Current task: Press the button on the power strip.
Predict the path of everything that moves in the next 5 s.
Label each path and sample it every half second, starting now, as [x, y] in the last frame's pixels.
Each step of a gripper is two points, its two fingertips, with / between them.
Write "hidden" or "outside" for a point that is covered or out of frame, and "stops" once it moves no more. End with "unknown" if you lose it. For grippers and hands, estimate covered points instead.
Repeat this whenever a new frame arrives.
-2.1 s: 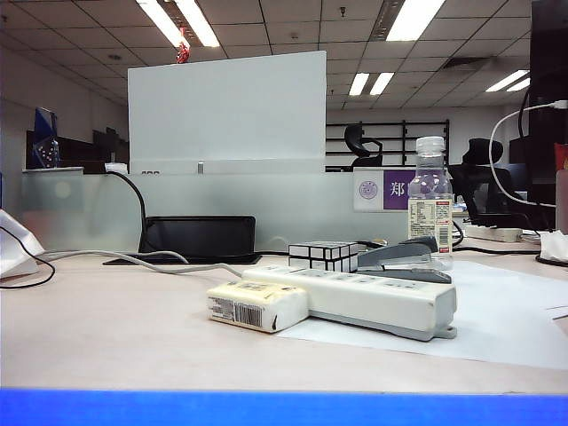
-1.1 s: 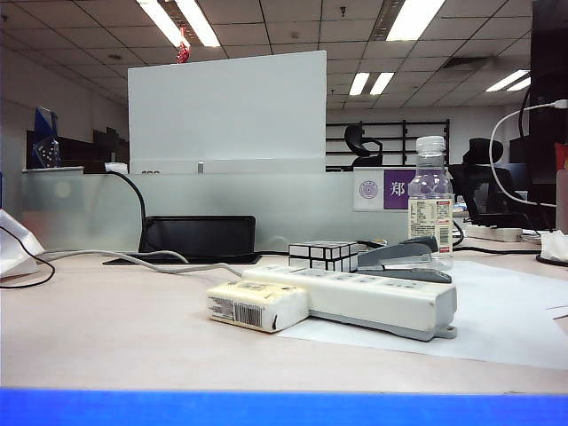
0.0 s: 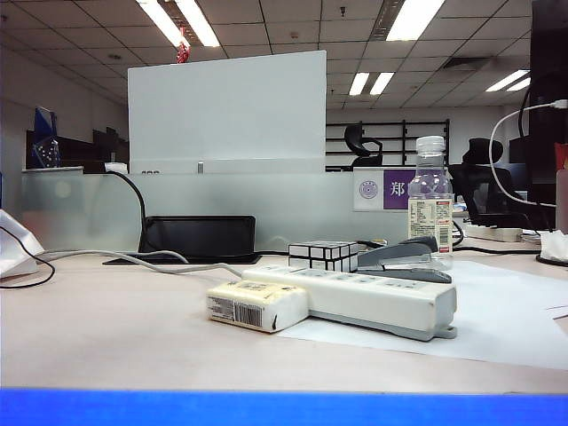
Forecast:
robot's left gripper: outside [121, 53]/[121, 53] [207, 160]/[207, 160] [226, 192]/[226, 192] [266, 212]/[266, 212] [291, 234]/[291, 234] [292, 239]/[292, 239] [290, 258]/[290, 258] [293, 258]/[293, 258] [291, 255]/[291, 255] [287, 267]/[287, 267]

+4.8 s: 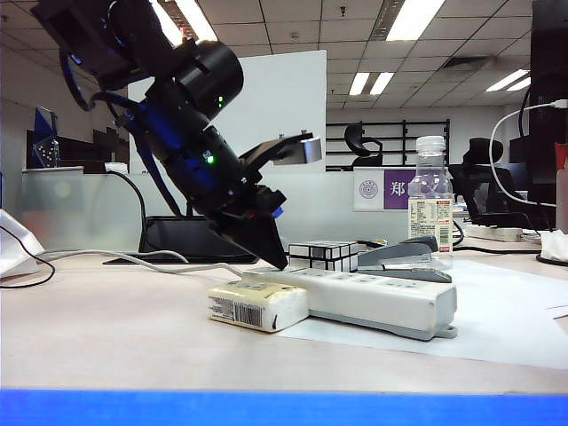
robot's left gripper: [287, 265]/[287, 265] [288, 268]/[288, 268] [288, 271]/[288, 271] [288, 270]/[288, 270] [286, 213]/[286, 213] [224, 81]/[224, 81] [15, 24]/[15, 24] outside outside outside outside

